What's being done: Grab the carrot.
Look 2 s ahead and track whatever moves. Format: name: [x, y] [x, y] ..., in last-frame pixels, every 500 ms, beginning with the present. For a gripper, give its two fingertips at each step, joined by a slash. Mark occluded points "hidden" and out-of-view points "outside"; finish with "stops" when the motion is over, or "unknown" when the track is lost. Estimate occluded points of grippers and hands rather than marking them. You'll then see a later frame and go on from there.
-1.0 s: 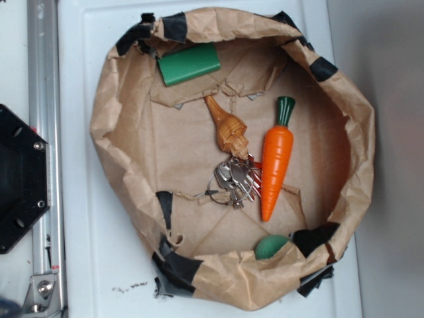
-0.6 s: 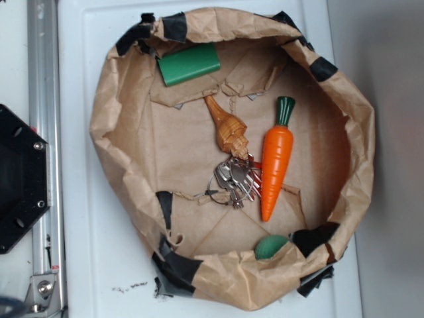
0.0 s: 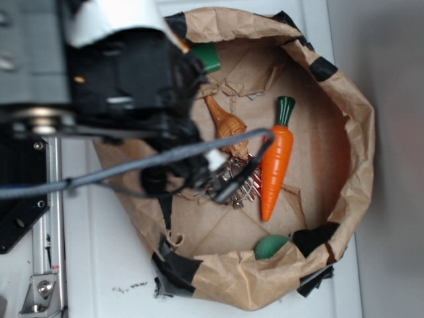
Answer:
orange toy carrot: [276, 156] [277, 156] [278, 154] [276, 157] [246, 154]
bunch of metal keys: [236, 180] [237, 180] [240, 180] [233, 178] [211, 169]
brown spiral seashell: [229, 130] [229, 130] hidden hidden [180, 140]
black robot gripper: [187, 99]/[174, 158] [257, 107]/[245, 160] [291, 118]/[285, 171] [272, 134]/[292, 155] [247, 135]/[260, 162]

